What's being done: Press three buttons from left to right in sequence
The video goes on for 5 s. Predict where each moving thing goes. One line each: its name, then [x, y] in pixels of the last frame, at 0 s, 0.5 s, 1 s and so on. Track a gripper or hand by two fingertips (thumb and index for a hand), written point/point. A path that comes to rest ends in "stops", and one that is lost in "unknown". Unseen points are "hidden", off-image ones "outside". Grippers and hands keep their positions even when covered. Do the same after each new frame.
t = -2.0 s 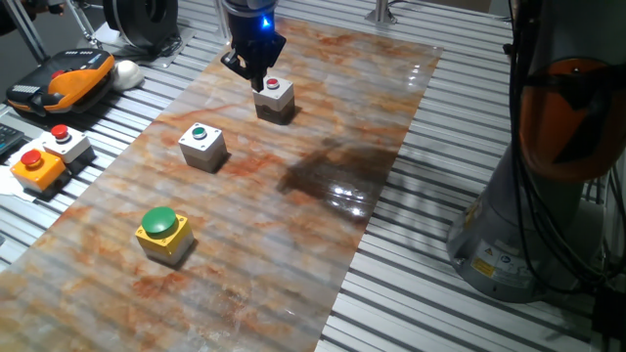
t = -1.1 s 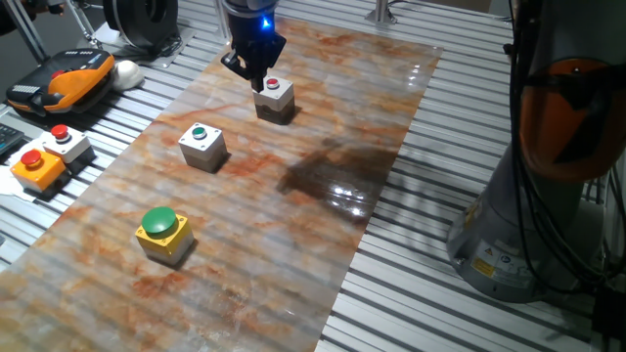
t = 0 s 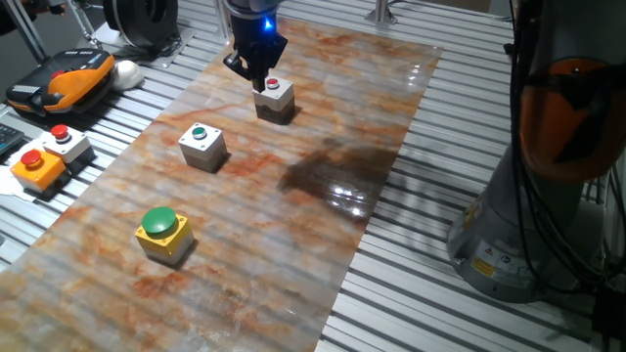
operator's hand: [55, 5]/[61, 10] [58, 3]/[64, 8] [63, 1]/[70, 5] [68, 0]/[76, 3] [70, 0]/[78, 3] [71, 0]/[80, 4] [72, 0]/[81, 4] [71, 0]/[80, 4] [72, 0]/[80, 4] stops
gripper: [259, 88]/[259, 88] [263, 82]/[263, 82] [270, 74]/[270, 74] [279, 66]/[279, 66] [283, 65]/[283, 65] [290, 66]/[290, 66] stops

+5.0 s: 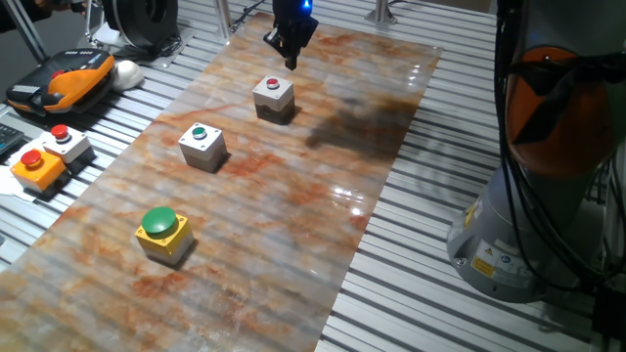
operator's hand: [73, 2]/[82, 9] [73, 2]/[82, 9] [73, 2]/[82, 9] [73, 2]/[82, 9] [72, 2]/[80, 8] [68, 1]/[76, 6] [64, 0]/[73, 5] [62, 2]/[71, 7] [61, 4]/[70, 10] stops
gripper: [291, 67]/[291, 67] [291, 67]/[291, 67] [291, 67]/[291, 67] [291, 66]/[291, 66] [288, 64]/[288, 64] [276, 57]/[276, 57] [269, 54]/[270, 53] [262, 58]/[271, 53] [256, 65]/[272, 57] [249, 69]/[266, 63] [248, 72]/[265, 68]

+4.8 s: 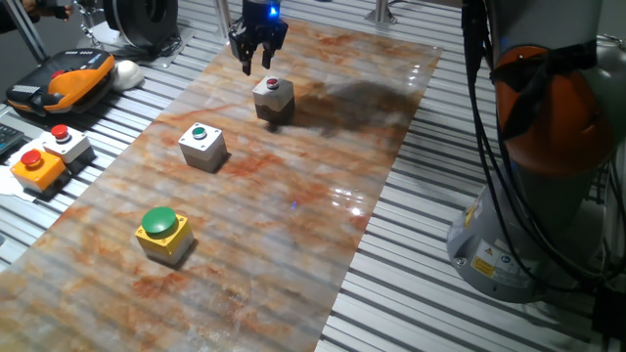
gripper: [248, 72]/[265, 67] [248, 74]/[265, 70] [251, 79]/[267, 75] [255, 81]/[271, 77] [255, 82]/[271, 78] [254, 82]/[270, 77] [254, 85]/[270, 80] [255, 86]/[270, 81] [256, 88]/[271, 83] [256, 89]/[271, 84] [254, 80]/[270, 76]

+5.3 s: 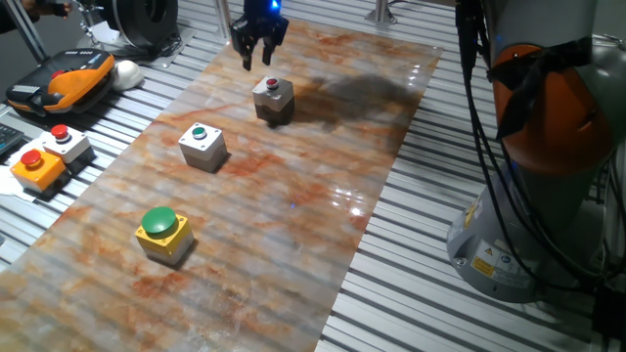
operator's hand: [58, 5]/[66, 11] [54, 6]/[62, 12] [50, 7]/[58, 13] [45, 10]/[53, 16] [43, 13]/[50, 19] [42, 16]/[49, 22] [41, 19]/[48, 26] [40, 22]/[47, 29] stops
gripper: [247, 67]/[264, 63] [247, 64]/[258, 61] [239, 67]/[241, 66] [226, 79]/[226, 79] [219, 82]/[219, 82] [214, 90]/[214, 90] [211, 102]/[211, 102] [203, 108]/[213, 103] [203, 110]/[214, 104] stops

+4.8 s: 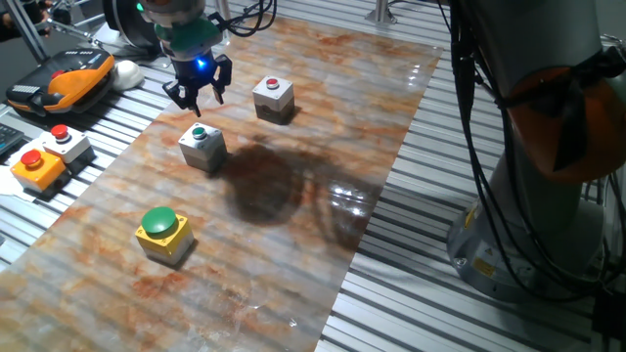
gripper: [198, 112]/[218, 101] [199, 112]/[218, 101] [199, 111]/[218, 100] [199, 111]/[218, 101] [199, 112]/[219, 101] [199, 112]/[218, 101] [199, 112]/[217, 101] [195, 114]/[213, 102] [192, 115]/[209, 102] [192, 121]/[209, 108] [195, 125]/[212, 112]

